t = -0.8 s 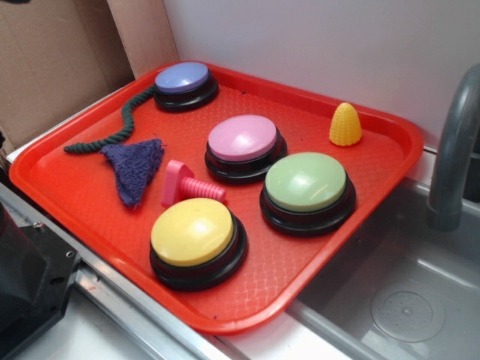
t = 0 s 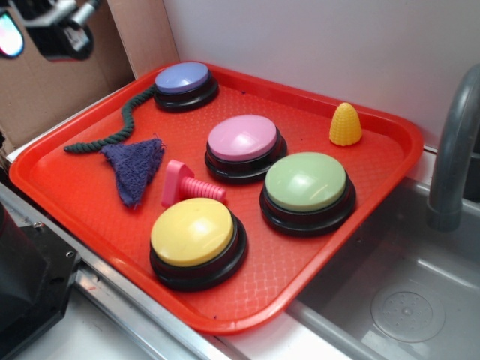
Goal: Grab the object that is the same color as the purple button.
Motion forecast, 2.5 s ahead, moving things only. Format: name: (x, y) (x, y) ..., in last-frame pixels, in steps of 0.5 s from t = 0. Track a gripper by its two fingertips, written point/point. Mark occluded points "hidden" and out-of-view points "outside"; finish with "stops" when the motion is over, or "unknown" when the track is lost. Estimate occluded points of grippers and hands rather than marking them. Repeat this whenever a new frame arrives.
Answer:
purple cloth: (133, 168) (133, 168) (133, 168) (131, 161) (127, 149) (124, 139)
robot's right gripper: (19, 52)/(73, 53) (87, 131)/(144, 115) (122, 168)/(175, 156) (123, 184)/(173, 174) (121, 171)/(152, 163) (118, 115)/(137, 110)

